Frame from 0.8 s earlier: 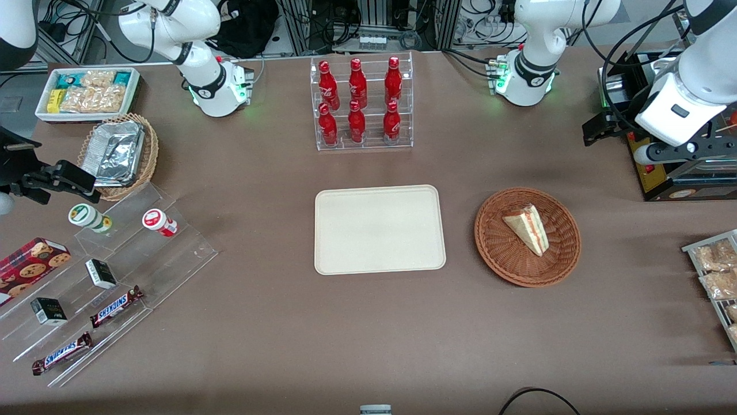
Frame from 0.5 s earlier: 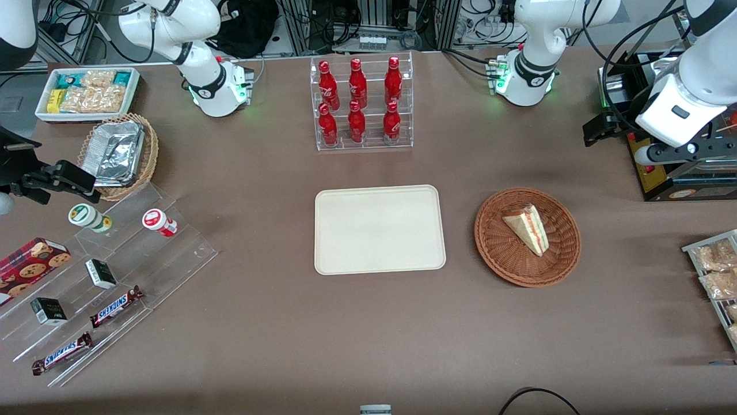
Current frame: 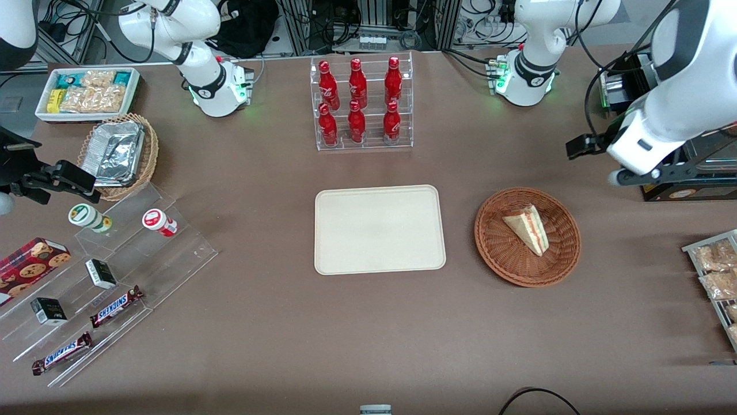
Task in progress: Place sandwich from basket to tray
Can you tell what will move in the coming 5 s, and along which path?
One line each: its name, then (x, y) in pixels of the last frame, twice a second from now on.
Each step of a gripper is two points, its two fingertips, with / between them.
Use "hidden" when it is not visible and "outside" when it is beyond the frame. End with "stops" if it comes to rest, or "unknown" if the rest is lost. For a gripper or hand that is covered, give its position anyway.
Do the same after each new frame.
triangular sandwich: (529, 228) (529, 228) (529, 228) (529, 228) (529, 228) (529, 228) (529, 228) (532, 227) (506, 228) (451, 232) (403, 234)
gripper: (574, 154)/(618, 149) (544, 179)/(581, 176) (534, 192)/(568, 186) (525, 207)/(555, 194) (520, 222)/(543, 202) (517, 223)/(539, 203) (517, 222)/(535, 206) (527, 215)/(533, 210) (508, 208)/(513, 206) (446, 207)/(451, 206) (399, 213)/(403, 212)

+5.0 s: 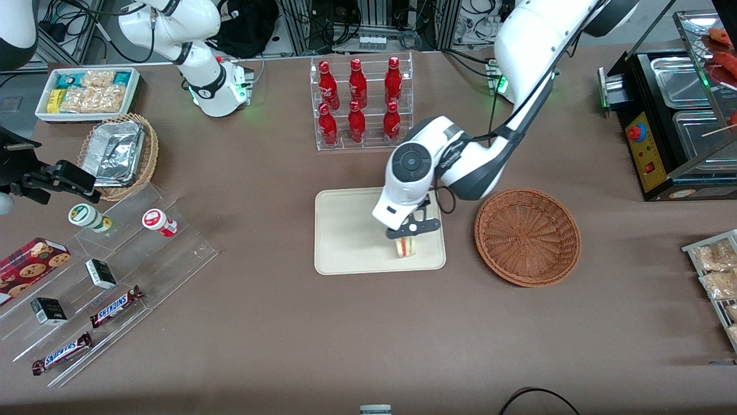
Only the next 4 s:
triangular sandwich: (404, 234) (386, 231) stops
gripper: (401, 213)/(406, 212) (382, 210)/(386, 209) (381, 211)/(385, 211) (370, 216)/(390, 212) (379, 206)/(414, 199) (418, 215)/(455, 205) (472, 219)/(511, 209) (515, 200)/(557, 194) (542, 177)/(587, 174)

